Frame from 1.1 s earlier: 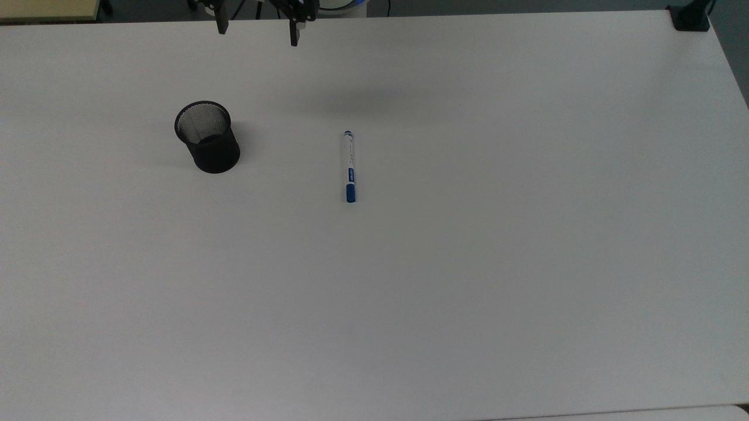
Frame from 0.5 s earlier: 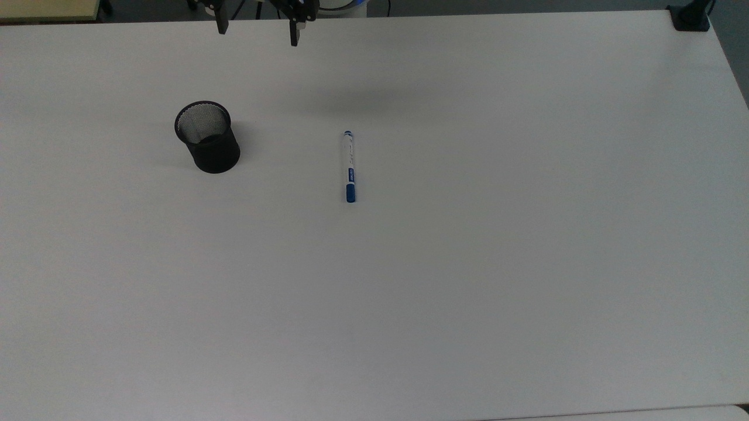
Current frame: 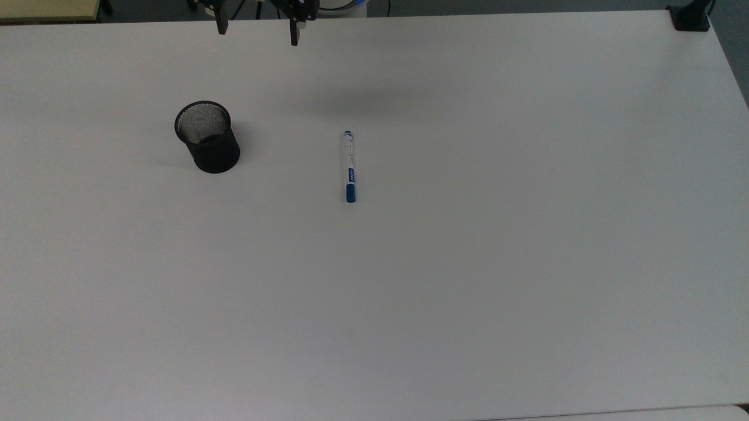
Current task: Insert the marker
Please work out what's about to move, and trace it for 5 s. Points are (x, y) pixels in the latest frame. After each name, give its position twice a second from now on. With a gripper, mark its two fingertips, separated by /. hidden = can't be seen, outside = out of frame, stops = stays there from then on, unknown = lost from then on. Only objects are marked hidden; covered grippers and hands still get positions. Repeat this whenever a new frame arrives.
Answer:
blue and white marker: (350, 167) (350, 167) (350, 167) (350, 167) (350, 167) (351, 167) (343, 160) (304, 134) (239, 102) (196, 113) (176, 118)
gripper: (226, 31)/(291, 40) (240, 58)/(304, 55) (303, 126)/(358, 119) (323, 179)/(369, 175) (329, 191)/(371, 189) (335, 193)/(367, 192) (345, 195)/(354, 195) (287, 151)/(298, 152) (216, 116)/(228, 117) (182, 136)/(194, 137) (155, 137)/(167, 139)

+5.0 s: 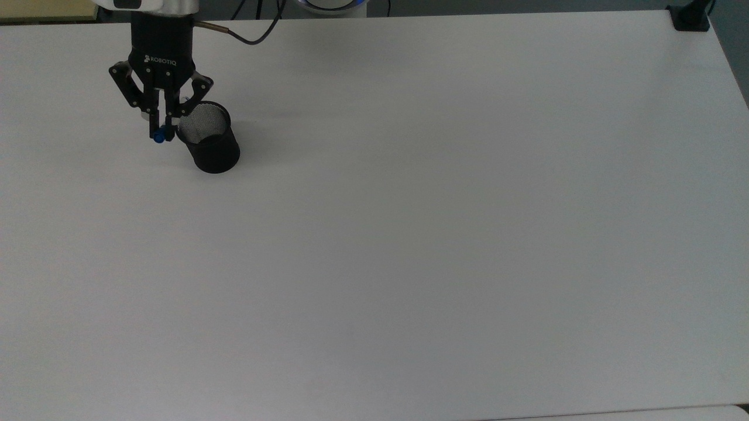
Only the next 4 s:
blue and white marker: (176, 117) (187, 128) (193, 134) (200, 138) stops
gripper: (157, 137)/(168, 139) (167, 150)/(178, 152) (174, 156)/(184, 157) (173, 156)/(197, 159) (158, 147)/(202, 155) (143, 85)/(203, 98) (183, 41)/(239, 62) (187, 19)/(249, 34) (195, 14)/(260, 27)

